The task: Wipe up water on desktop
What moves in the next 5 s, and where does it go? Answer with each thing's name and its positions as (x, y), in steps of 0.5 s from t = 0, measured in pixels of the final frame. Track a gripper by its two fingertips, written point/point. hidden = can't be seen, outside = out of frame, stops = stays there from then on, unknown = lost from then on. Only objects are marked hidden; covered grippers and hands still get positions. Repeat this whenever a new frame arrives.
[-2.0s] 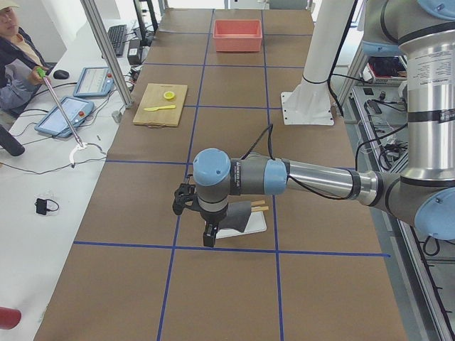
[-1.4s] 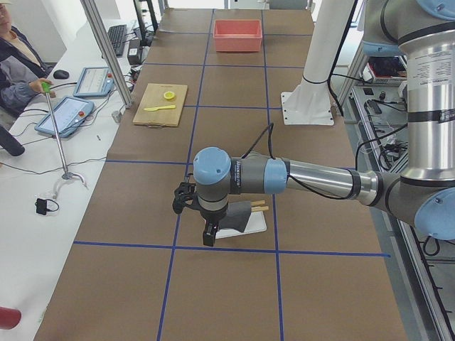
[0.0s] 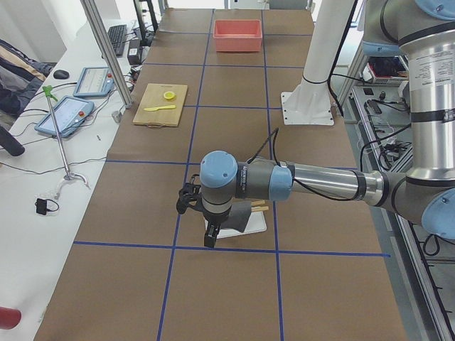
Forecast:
robot's left gripper: (212, 243)/(220, 218) (211, 235)/(217, 212) (213, 228)/(216, 205) (220, 222)/(220, 200) (224, 220)/(224, 201) (227, 220)/(226, 205) (228, 216)/(227, 211) (228, 215)/(227, 211) (228, 215)/(227, 210) (229, 216)/(229, 209) (230, 212)/(230, 211)

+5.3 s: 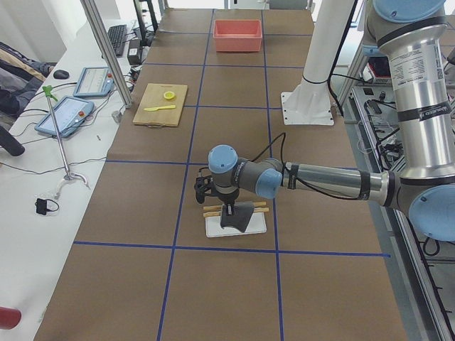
dark grey cloth: (237, 216) (230, 185) (226, 149) (223, 111) (224, 92) (228, 83) (231, 74) (231, 71) (232, 70) (236, 72) (242, 78)
robot's left gripper: (231, 209)/(231, 209) (226, 186)/(226, 185) (219, 138)/(219, 137) (218, 101)/(218, 100) (221, 82)/(221, 81) (226, 74)/(226, 74) (227, 68)/(226, 68) (228, 65)/(228, 64) (229, 63)/(228, 63) (230, 63)/(228, 61) (228, 68)/(218, 54)
robot's right gripper: (236, 5)/outside (234, 6)/(231, 1) (233, 7)/(230, 5) (225, 21)/(222, 19) (228, 48)/(226, 43) (237, 61)/(233, 56) (241, 66)/(237, 60) (240, 66)/(237, 62) (238, 65)/(237, 64) (238, 64)/(238, 63) (244, 69)/(244, 69)

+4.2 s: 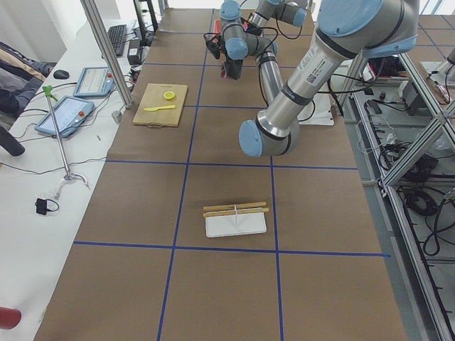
dark grey cloth: (232, 69) (238, 75) (245, 80) hidden hidden hidden (247, 95) (246, 96) (246, 96) (245, 97) (244, 83)
robot's left gripper: (229, 63)/(229, 62) (230, 64)/(225, 57) (224, 71)/(214, 56) (219, 77)/(209, 62) (215, 82)/(206, 66) (205, 96)/(198, 79) (193, 118)/(187, 99) (190, 150)/(189, 129) (186, 167)/(187, 145) (181, 177)/(185, 154) (182, 181)/(185, 157)
robot's right gripper: (238, 64)/(237, 64) (239, 64)/(239, 64) (249, 75)/(249, 74) (254, 73)/(254, 72) (247, 58)/(247, 58) (248, 84)/(248, 83) (247, 96)/(247, 96) (245, 70)/(245, 69) (245, 70)/(245, 69) (249, 92)/(249, 92) (245, 86)/(245, 85)

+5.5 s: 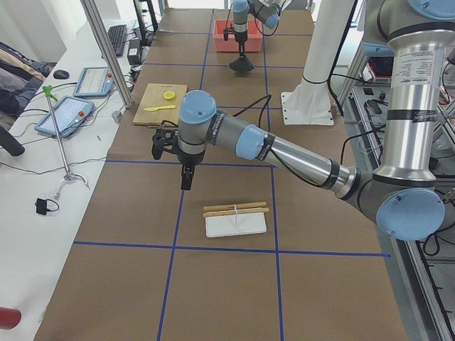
dark grey cloth: (242, 65) (241, 54) (241, 43) (240, 35) stops
robot's left gripper: (187, 190)/(191, 166) (189, 198)/(193, 174) (191, 201)/(194, 177) (191, 205)/(195, 181) (199, 223)/(207, 200) (205, 232)/(213, 208) (210, 240)/(217, 215) (212, 242)/(217, 217) (211, 241)/(216, 216) (211, 232)/(216, 207) (215, 224)/(221, 199)
robot's right gripper: (243, 57)/(243, 56) (242, 27)/(242, 27) (241, 10)/(241, 10) (240, 14)/(238, 8) (238, 11)/(237, 4) (234, 11)/(234, 6) stops

